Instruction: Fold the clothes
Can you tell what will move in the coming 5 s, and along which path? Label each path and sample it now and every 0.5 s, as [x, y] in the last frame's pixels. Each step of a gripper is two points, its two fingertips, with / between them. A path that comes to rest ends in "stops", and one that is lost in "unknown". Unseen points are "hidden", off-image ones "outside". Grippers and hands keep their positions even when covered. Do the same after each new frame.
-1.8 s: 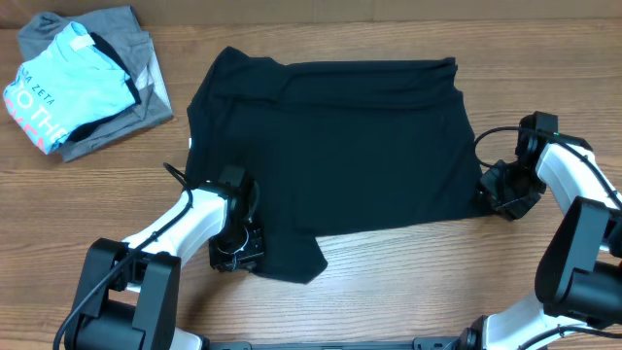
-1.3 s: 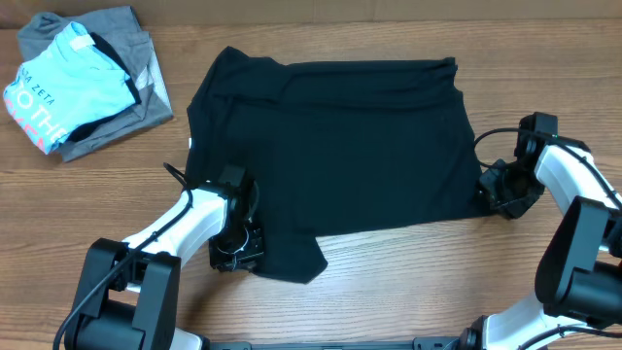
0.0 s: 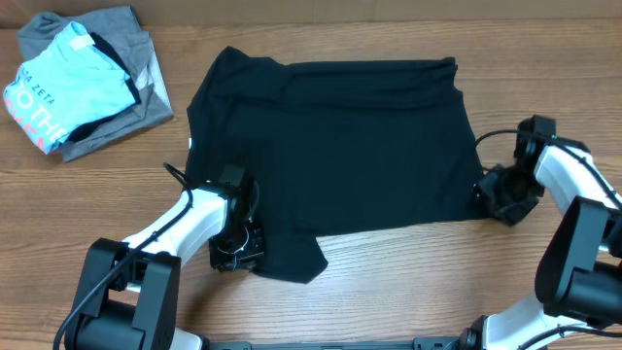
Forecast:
black T-shirt: [325, 153] [325, 153] [326, 159] [333, 165] [340, 171] [340, 162] stops
robot's left gripper: [251, 268]/[253, 267] [252, 268]/[252, 268] [259, 280]/[259, 280] [259, 295]/[259, 295] [247, 244]/[248, 244] [235, 197]/[235, 197] [226, 179]/[228, 179] [202, 193]/[248, 181] [239, 210]/[239, 210] [245, 227]/[245, 227] [223, 239]/[223, 239]
robot's right gripper: [475, 203]/[495, 221] [481, 211]/[486, 215] [484, 222]/[484, 222] [508, 219]/[508, 219] [521, 180]/[521, 180] [509, 156]/[509, 156] [487, 145]/[487, 145] [471, 133]/[501, 165] [479, 160]/[479, 160] [469, 175]/[469, 175] [473, 185]/[473, 185]

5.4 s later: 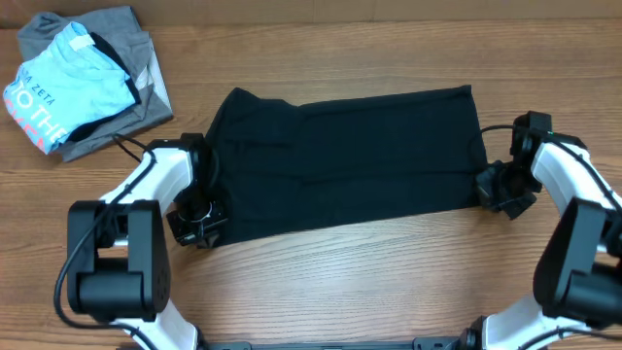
robot's left gripper: [208, 245]/[208, 245] [198, 232]/[198, 231] [212, 229]/[212, 229] [214, 231]/[214, 231] [214, 231]/[214, 231] [214, 232]/[214, 231] [215, 222]/[216, 222] [223, 214]/[223, 214] [308, 191]/[308, 191] [327, 184]/[327, 184] [327, 182]/[327, 182]
robot's right gripper: [484, 206]/[484, 206] [500, 187]/[500, 187] [468, 166]/[479, 176] [459, 163]/[469, 173] [462, 161]/[475, 175] [465, 161]/[471, 167] [464, 137]/[480, 156] [463, 133]/[482, 157] [455, 147]/[459, 152] [454, 151]/[456, 154] [429, 161]/[432, 163]

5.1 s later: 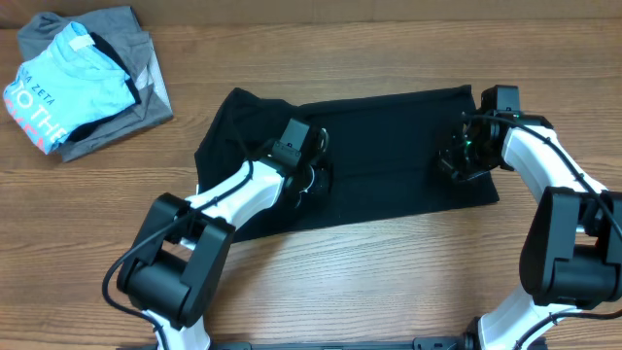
black T-shirt: [340, 162] [340, 162] [340, 162] [340, 162] [344, 164] [345, 168] [341, 174] [327, 183] [322, 185] stops
robot's left gripper: [324, 180]/[324, 180] [310, 168]/[310, 168] [296, 150]/[296, 150] [267, 195]/[267, 195] [256, 222]/[256, 222] [247, 227]/[247, 227] [215, 242]/[215, 242] [193, 245]/[193, 245] [170, 215]/[182, 205] [195, 147]/[236, 128] [211, 157]/[242, 142]
robot's right gripper: [429, 165]/[432, 166] [427, 190]/[429, 191] [429, 190]/[429, 191] [429, 190]/[430, 191] [435, 189]/[437, 191] [440, 200]/[440, 200] [438, 212]/[438, 212] [451, 226]/[451, 226] [449, 184]/[478, 208] [433, 166]/[464, 187] [431, 176]/[463, 194]

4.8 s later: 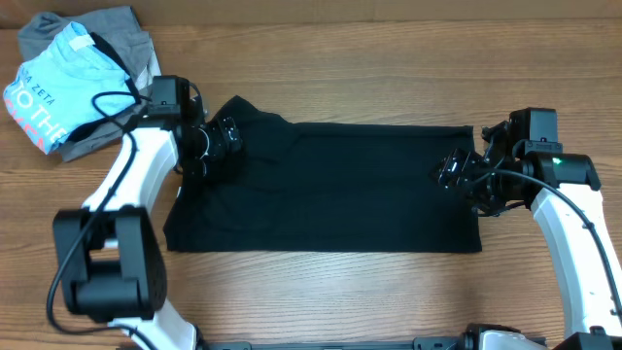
robot's left gripper: [209, 158]/[242, 142] [211, 150]/[239, 137] [206, 148]/[234, 135] [210, 153]/[236, 140] [212, 145]/[236, 133] [212, 141]/[236, 130] [214, 145]/[237, 134] [220, 142]/[231, 136] [226, 141]/[226, 141] stops
robot's right gripper: [430, 175]/[462, 194] [433, 177]/[465, 194] [433, 175]/[466, 192] [433, 172]/[466, 189] [430, 176]/[463, 193] [430, 175]/[463, 192] [430, 174]/[463, 191] [430, 174]/[463, 191] [436, 139]/[469, 156] [445, 101]/[475, 122] [461, 110]/[482, 134]

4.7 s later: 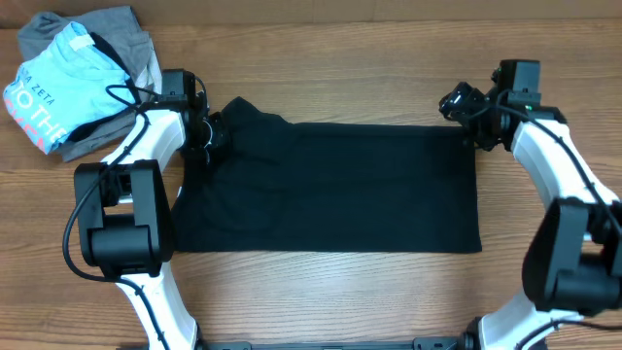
black T-shirt: [321, 185] [321, 185] [321, 185] [321, 185] [321, 185] [321, 185] [321, 185] [322, 189] [322, 199] [320, 203] [318, 205]
robot's left gripper: [226, 144]/[226, 144] [226, 144]/[226, 144] [226, 144]/[226, 144] [226, 144]/[226, 144] [226, 144]/[226, 144] [225, 148]/[225, 148] [219, 129]/[220, 129] [204, 142]/[204, 141] [195, 181]/[195, 181] [191, 200]/[191, 200] [197, 223]/[197, 223]
robot's right gripper: [443, 106]/[469, 129] [462, 109]/[482, 135] [455, 115]/[472, 137] [458, 117]/[470, 133] [458, 123]/[467, 134] [463, 131]/[463, 131] [467, 122]/[467, 122] [472, 125]/[472, 125] [471, 147]/[471, 147] [482, 163]/[482, 163] [474, 190]/[474, 190]

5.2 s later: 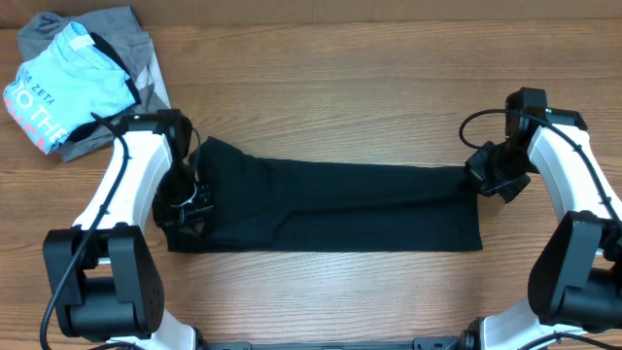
black T-shirt: [318, 205] [318, 205] [318, 205] [318, 205] [313, 205] [303, 206] [298, 206] stops
robot's left gripper: [200, 233]/[200, 233] [205, 253]/[216, 250] [211, 218]/[211, 218] [235, 197]/[235, 197] [228, 213]/[229, 213] [207, 214]/[207, 214] [176, 222]/[176, 222] [149, 210]/[149, 210] [122, 216]/[165, 183] [132, 220]/[173, 186] [142, 214]/[183, 183]
robot's right gripper: [474, 190]/[474, 190] [466, 183]/[485, 200] [457, 177]/[481, 194] [446, 192]/[446, 192] [442, 204]/[442, 204] [445, 203]/[445, 203] [444, 198]/[445, 198] [450, 164]/[469, 176] [480, 156]/[515, 183] [445, 191]/[473, 215] [436, 207]/[451, 224]

